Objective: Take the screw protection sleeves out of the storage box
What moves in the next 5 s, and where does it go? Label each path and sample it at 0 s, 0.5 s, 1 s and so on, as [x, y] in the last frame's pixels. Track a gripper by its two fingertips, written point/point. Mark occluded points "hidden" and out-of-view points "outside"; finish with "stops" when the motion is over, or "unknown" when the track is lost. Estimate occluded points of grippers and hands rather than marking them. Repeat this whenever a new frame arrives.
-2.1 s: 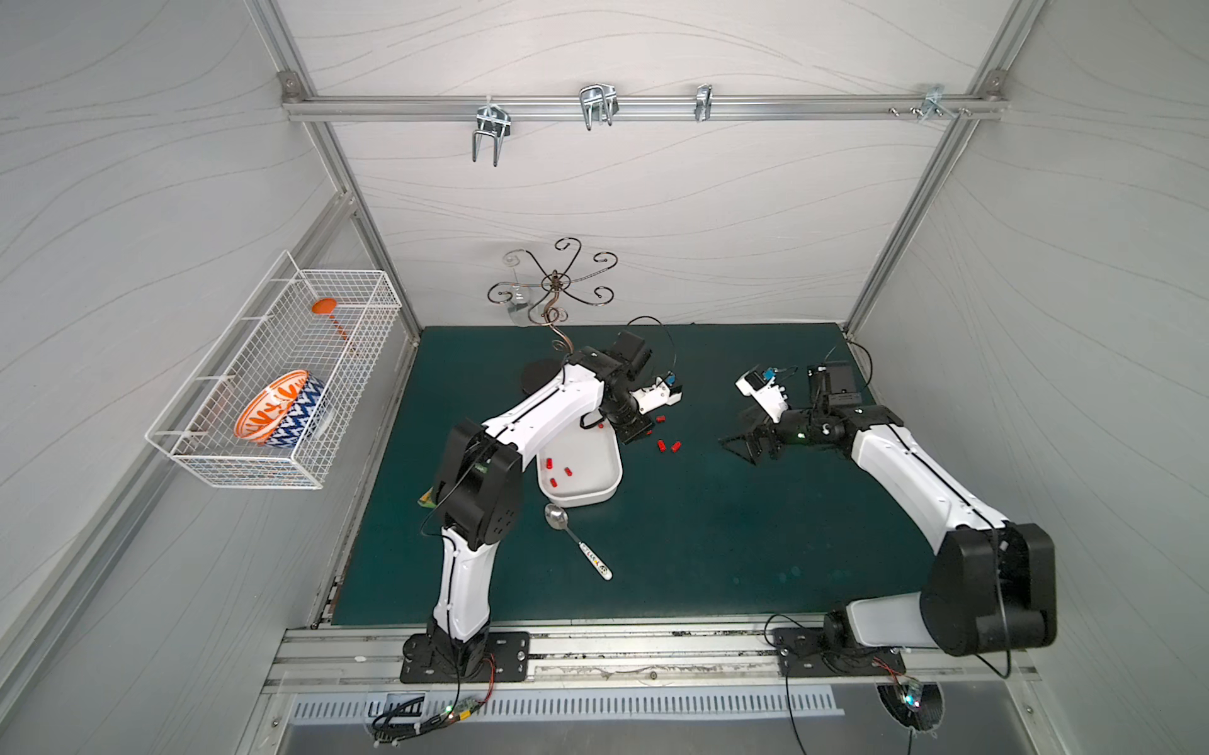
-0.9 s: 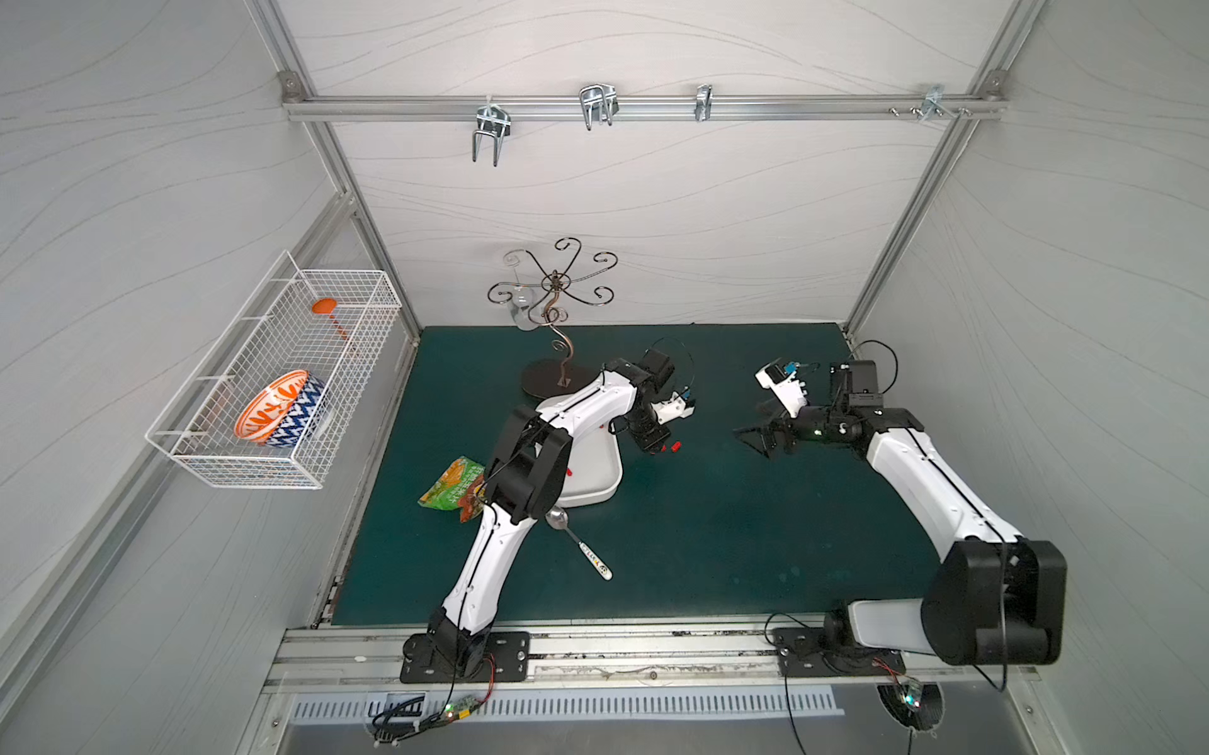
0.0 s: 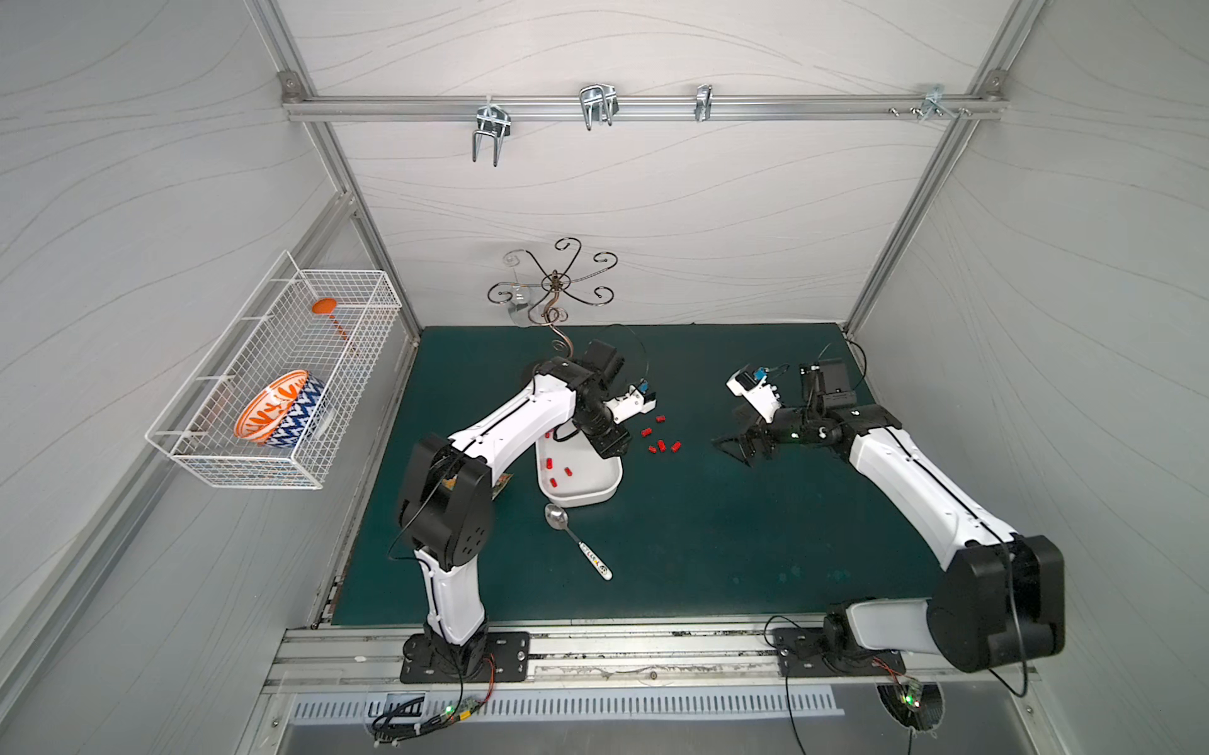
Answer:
robot's left gripper: [614, 439]/[625, 454] [566, 440]/[575, 451] [560, 437]/[565, 444] [553, 431]/[557, 438] [554, 436]/[557, 441] [557, 434]/[560, 438] [552, 425]/[556, 432] [554, 430]/[556, 434] [561, 435]/[561, 435] [572, 429]/[572, 429] [648, 451]/[648, 451]
robot's right gripper: [714, 445]/[733, 414] [697, 457]/[713, 423] [708, 451]/[726, 419] [708, 451]/[726, 419] [709, 450]/[727, 418] [711, 448]/[730, 417] [711, 448]/[730, 417] [711, 448]/[730, 417] [712, 448]/[730, 417] [714, 447]/[732, 416] [749, 422]/[776, 400]

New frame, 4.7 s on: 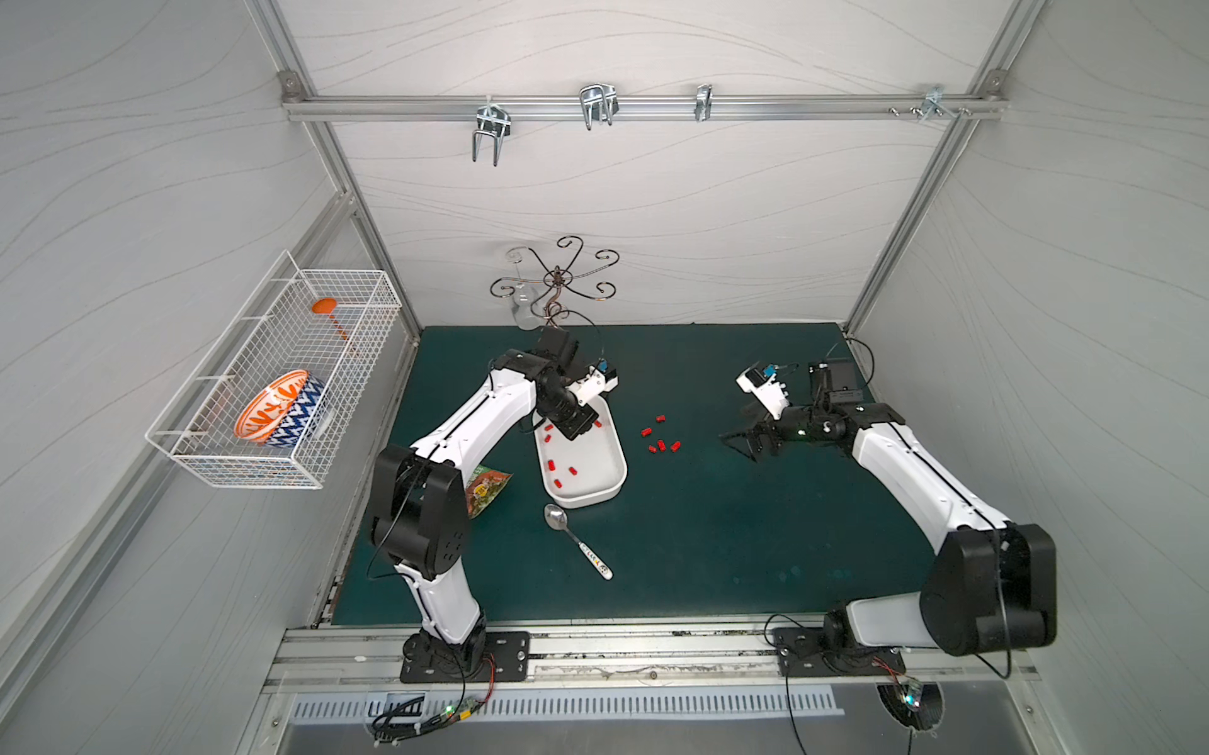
robot's left gripper: [591, 431]/[591, 431] [670, 464]/[670, 464] [670, 457]/[674, 464] [663, 453]/[669, 463] [599, 444]/[610, 456] [565, 445]/[577, 462] [577, 429]/[586, 444] [590, 416]/[596, 432] [595, 420]/[599, 435] stops
robot's right gripper: [723, 440]/[743, 412] [755, 418]/[783, 397] [756, 417]/[786, 397] [753, 418]/[783, 397] [688, 449]/[702, 413] [673, 476]/[683, 439] [679, 466]/[691, 430] [686, 459]/[700, 425] stops

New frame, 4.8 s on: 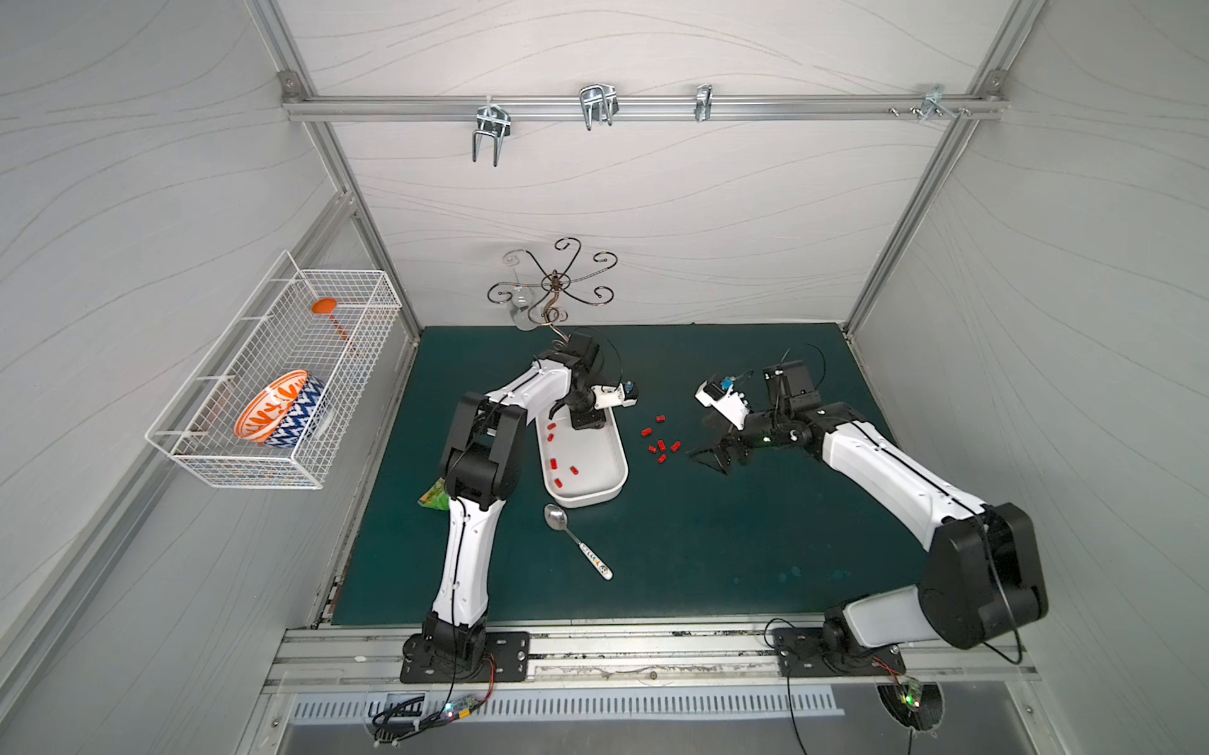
robot's left gripper: [600, 416]/[603, 430] [602, 423]/[603, 431] [600, 432]/[600, 432] [593, 432]/[593, 432] [591, 423]/[591, 423] [630, 431]/[630, 431] [660, 449]/[660, 449] [665, 446]/[665, 446] [669, 434]/[669, 434] stops
robot's right gripper: [690, 456]/[705, 422] [693, 453]/[708, 420] [694, 452]/[710, 419] [695, 452]/[710, 419] [696, 451]/[712, 418] [722, 431]/[743, 402] [747, 419]/[773, 395] stops

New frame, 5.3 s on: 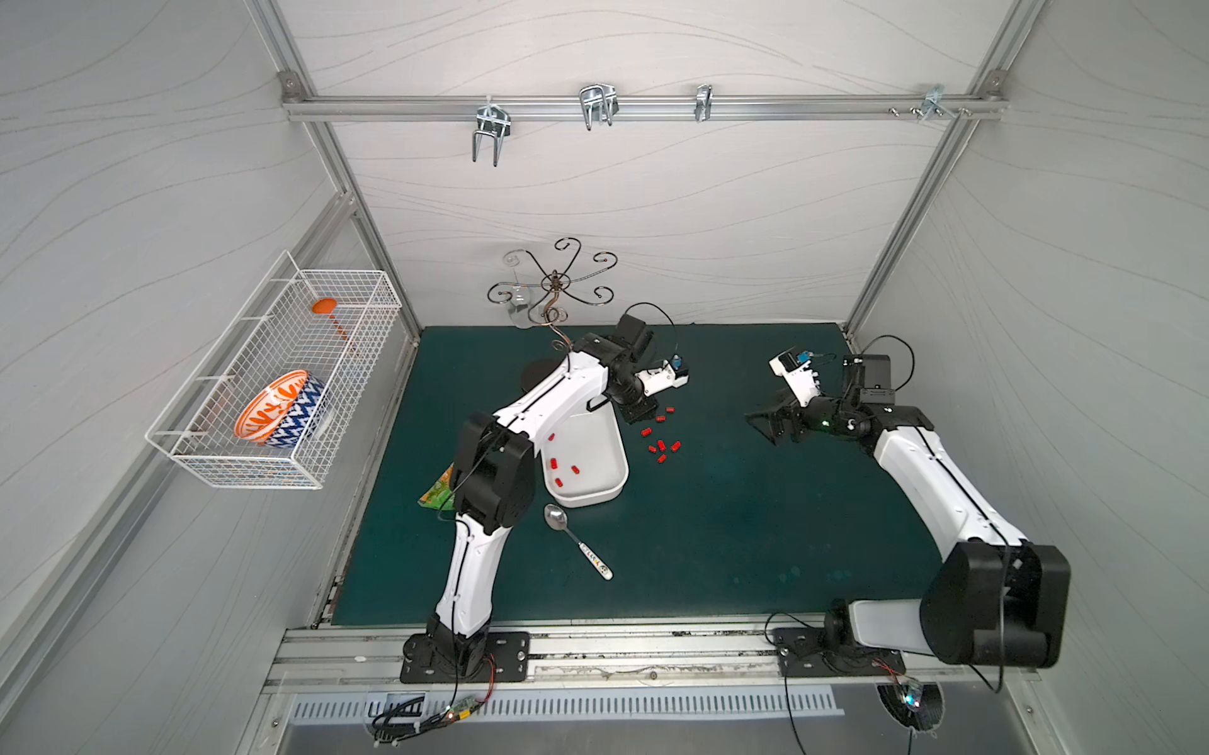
robot's left gripper: [648, 410]/[653, 419] [571, 436]/[579, 445] [558, 436]/[567, 446] [557, 437]/[565, 447] [555, 434]/[561, 444] [554, 437]/[559, 446] [555, 433]/[559, 440] [557, 440]/[558, 441] [570, 445]/[570, 445] [555, 431]/[559, 437] [553, 428]/[557, 435]
robot's right gripper: [746, 419]/[773, 396] [697, 437]/[716, 404] [698, 448]/[716, 417] [698, 447]/[717, 416] [699, 446]/[718, 414] stops

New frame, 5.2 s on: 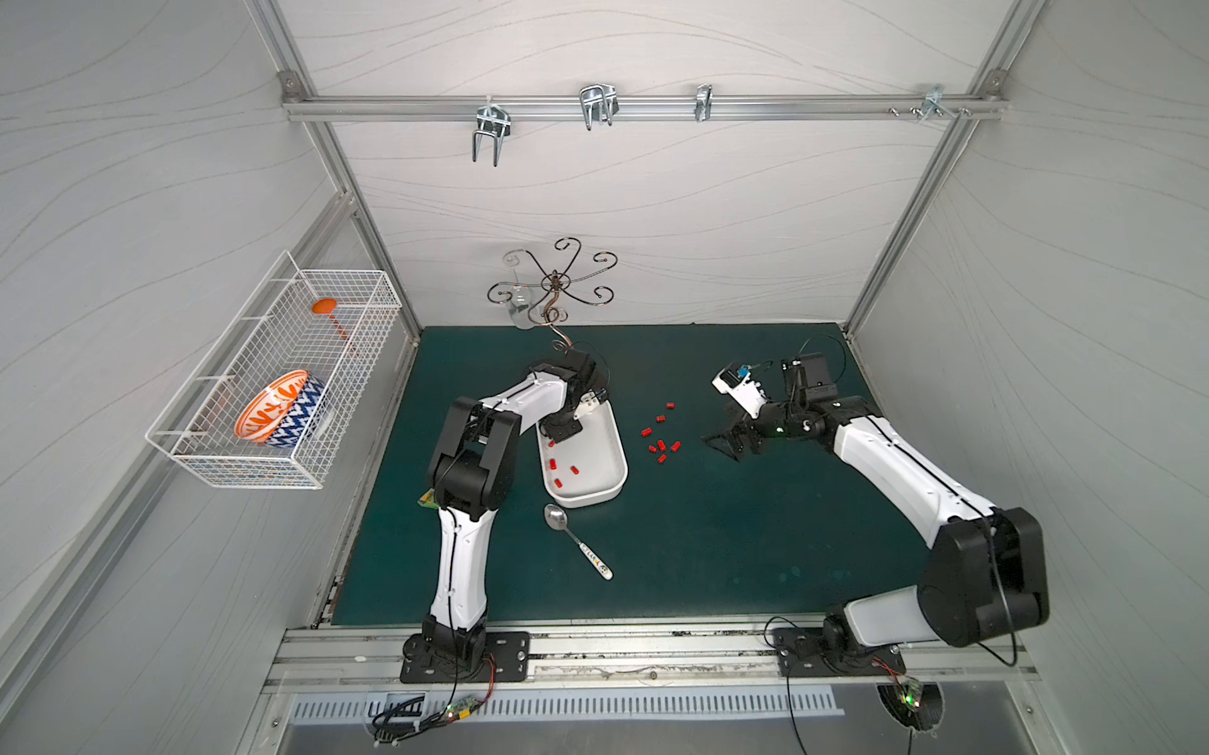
robot's left gripper: [553, 427]/[557, 435] [552, 427]/[555, 433] [556, 431]/[556, 431] [568, 421]/[568, 421] [635, 409]/[635, 409] [671, 428]/[671, 428] [669, 430]/[673, 435] [661, 431]/[666, 438] [554, 425]/[567, 432] [538, 432]/[555, 438] [532, 440]/[550, 448]
robot's right gripper: [706, 441]/[726, 409] [708, 439]/[728, 408] [710, 438]/[730, 407] [710, 437]/[731, 407] [722, 429]/[746, 403] [735, 422]/[763, 399] [735, 422]/[763, 399] [733, 423]/[759, 400] [693, 443]/[711, 408] [694, 454]/[711, 419] [695, 454]/[712, 419]

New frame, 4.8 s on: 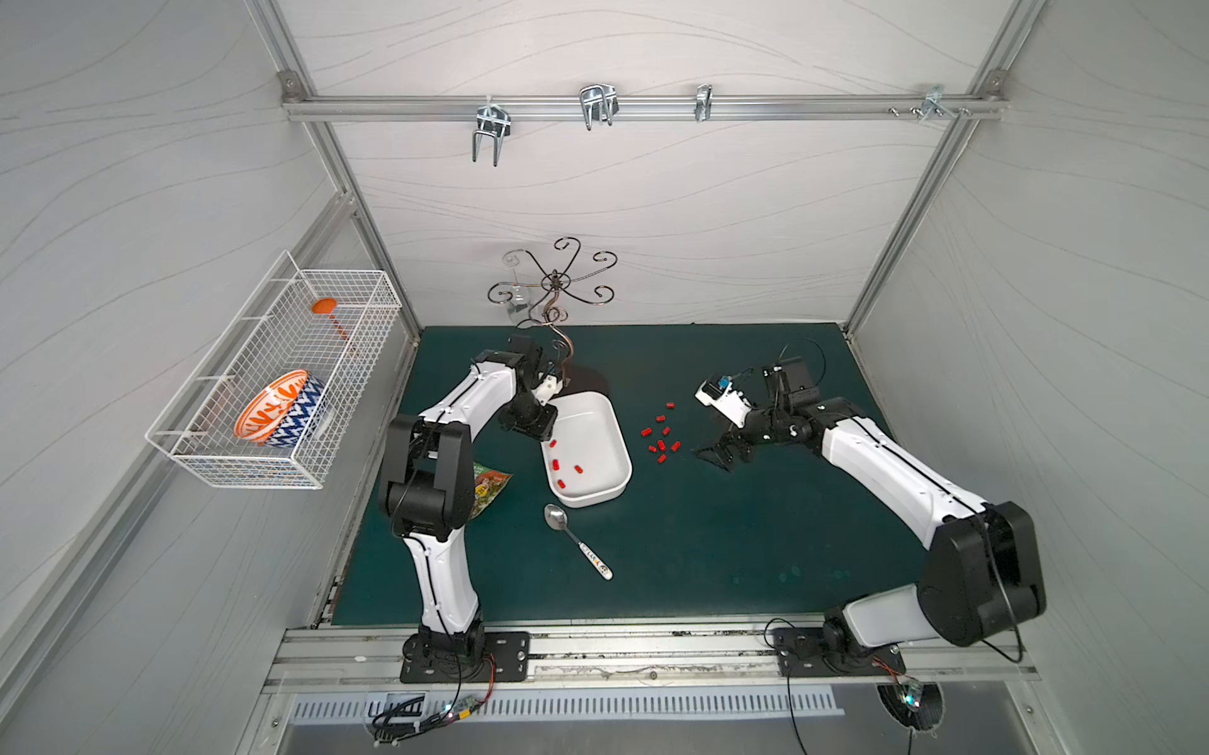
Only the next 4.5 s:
red screw sleeve: [578, 468] [576, 472] hidden hidden hidden hidden hidden hidden [604, 421] hidden
red screw sleeve: [557, 462] [553, 466] hidden hidden hidden hidden hidden hidden [584, 425] [584, 425]
red screw sleeve: [561, 483] [561, 485] hidden [559, 487] hidden hidden hidden hidden [599, 419] hidden
red screw sleeve: [553, 444] hidden hidden hidden hidden hidden hidden hidden [582, 423] [582, 423]
robot's left gripper: [536, 435]/[552, 441] [547, 442]/[567, 461] [595, 485]/[605, 509] [603, 500]/[605, 503] [601, 504]/[602, 506] [604, 493]/[604, 495] [605, 503]/[606, 505] [602, 504]/[605, 519] [566, 451]/[581, 468] [508, 427]/[539, 437]
robot's right gripper: [695, 453]/[713, 418] [698, 452]/[715, 417] [722, 432]/[744, 403] [721, 432]/[742, 403] [721, 432]/[742, 403] [720, 432]/[742, 403] [720, 433]/[741, 404] [719, 433]/[740, 404] [680, 448]/[694, 407] [607, 460]/[612, 421]

